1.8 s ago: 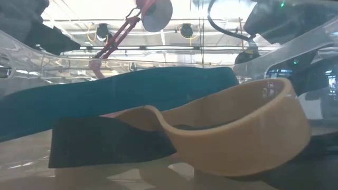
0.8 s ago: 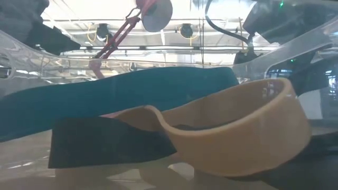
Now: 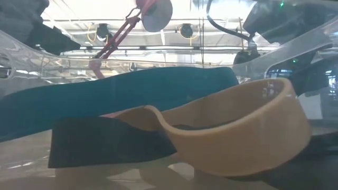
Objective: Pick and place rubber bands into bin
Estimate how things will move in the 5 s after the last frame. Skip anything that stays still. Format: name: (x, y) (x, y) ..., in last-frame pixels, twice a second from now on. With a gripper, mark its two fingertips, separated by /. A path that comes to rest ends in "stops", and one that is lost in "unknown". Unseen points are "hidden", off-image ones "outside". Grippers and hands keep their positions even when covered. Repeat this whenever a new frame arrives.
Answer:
robot's right gripper: (253, 138)/(252, 137) (253, 137)/(251, 137) (252, 137)/(250, 136) (250, 136)/(250, 136) (253, 137)/(253, 138) (253, 137)/(255, 139) (250, 134)/(252, 138) (245, 131)/(247, 136) (251, 132)/(249, 136) (263, 140)/(258, 139) (276, 154)/(276, 154)

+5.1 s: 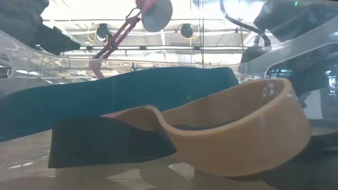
robot's right gripper: (277, 155)/(277, 155) (221, 80)/(221, 80) (219, 3)/(219, 3) (219, 0)/(219, 5) outside/(219, 10) outside (211, 28)/(206, 29) (228, 101)/(218, 99) (230, 133)/(219, 129) (231, 137)/(223, 135) (225, 136)/(225, 136)

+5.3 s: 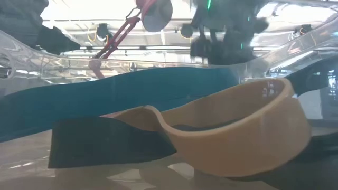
thin red rubber band: hidden hidden hidden hidden (174, 45) (108, 80) (107, 84) (105, 87) (104, 86) stops
robot's left gripper: (81, 46)/(70, 41) (81, 46)/(70, 40) (81, 46)/(70, 40) (81, 46)/(70, 40) (80, 47)/(70, 39) (80, 47)/(70, 39) (80, 47)/(70, 39) (81, 46)/(71, 37) (83, 34)/(74, 22) (91, 12)/outside (115, 57)/(106, 53)
robot's right gripper: (211, 114)/(211, 114) outside outside outside (160, 43)/(160, 43) (169, 88)/(167, 89) outside/(171, 17) outside outside (241, 13)/(239, 23) (242, 9)/(240, 19)

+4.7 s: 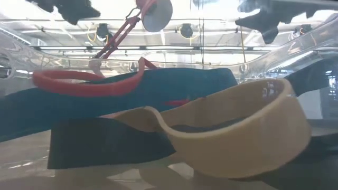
thin red rubber band: (104, 83) (104, 83) (104, 83) (104, 83) (104, 83) (104, 83) (104, 83) (104, 83) (104, 83) (86, 62) (89, 73)
narrow teal rubber band: hidden hidden hidden hidden hidden hidden hidden hidden hidden (134, 62) (143, 64)
robot's left gripper: (101, 13)/(92, 2) (121, 83)/(114, 80) (123, 117)/(120, 118) (121, 129)/(118, 132) (124, 129)/(124, 129) (134, 90)/(134, 90) outside outside outside (143, 60)/(142, 59) (151, 65)/(151, 63)
robot's right gripper: (241, 11)/(239, 22) (244, 5)/(241, 16) (245, 5)/(241, 16) (245, 6)/(241, 16) (245, 6)/(241, 16) (245, 8)/(242, 18) (245, 8)/(241, 17) (245, 10)/(241, 18) (247, 20)/(243, 25) (251, 32)/(246, 36) (251, 32)/(246, 37)

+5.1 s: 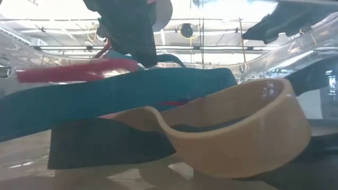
thin red rubber band: (90, 75) (86, 69) (87, 87) (94, 121) stops
robot's left gripper: (152, 65)/(152, 64) (159, 69)/(159, 65) (150, 71)/(144, 53) outside outside (156, 39)/(157, 33) (155, 103)/(155, 104) (152, 120)/(152, 122) (158, 121)/(158, 122) (156, 133)/(155, 135) (158, 134)/(158, 135)

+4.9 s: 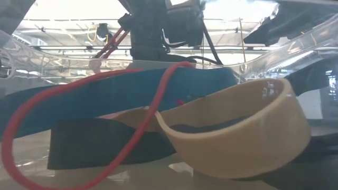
clear plastic bin: (169, 100) (169, 100) (169, 100) (169, 100) (169, 100) (169, 100) (169, 100) (169, 100) (168, 101) (167, 107) (167, 110)
robot's left gripper: (156, 134)/(156, 135) (161, 134)/(161, 134) (171, 86)/(171, 86) outside outside outside (150, 80)/(149, 79) (158, 83)/(156, 75) (162, 84)/(161, 76) (166, 92)/(160, 65) (171, 78)/(164, 61)

